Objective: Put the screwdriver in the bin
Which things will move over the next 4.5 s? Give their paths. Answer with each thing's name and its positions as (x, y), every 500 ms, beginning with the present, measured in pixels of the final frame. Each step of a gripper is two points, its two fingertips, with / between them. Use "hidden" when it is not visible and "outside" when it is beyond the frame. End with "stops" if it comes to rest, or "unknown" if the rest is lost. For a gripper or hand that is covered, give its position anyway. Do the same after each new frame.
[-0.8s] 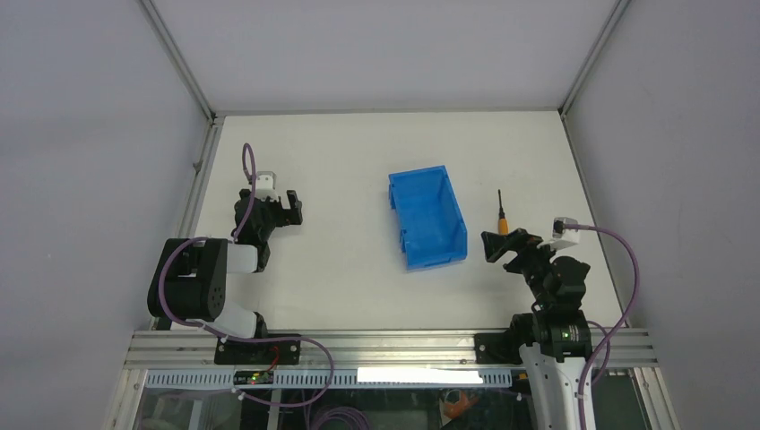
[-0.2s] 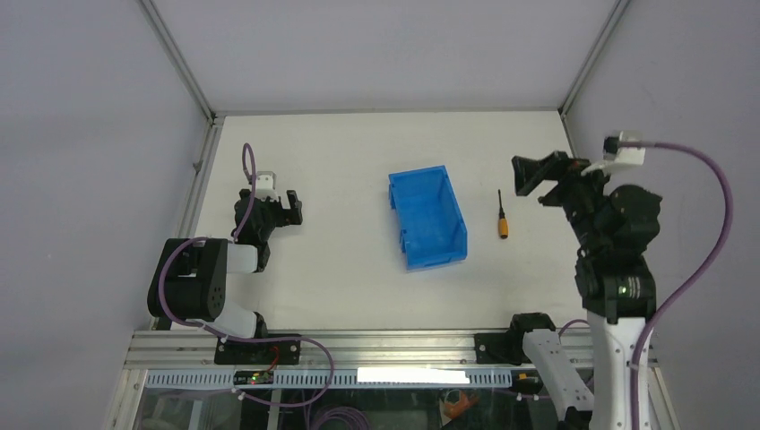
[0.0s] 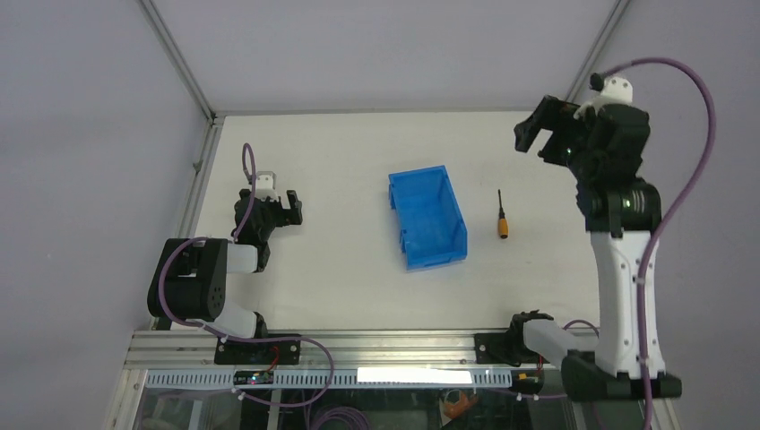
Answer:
orange-handled screwdriver: (501, 215) (501, 215) (504, 210) (508, 193) (477, 182) (440, 210) (427, 223) stops
robot's right gripper: (518, 127)/(559, 137) (493, 212)/(523, 216) (498, 226)/(505, 226) (507, 206)/(512, 207) (482, 193)/(488, 193) (430, 219)/(435, 218) (424, 235)/(431, 234) (418, 218)/(431, 216) (444, 196)/(481, 192) (482, 207)/(517, 213)

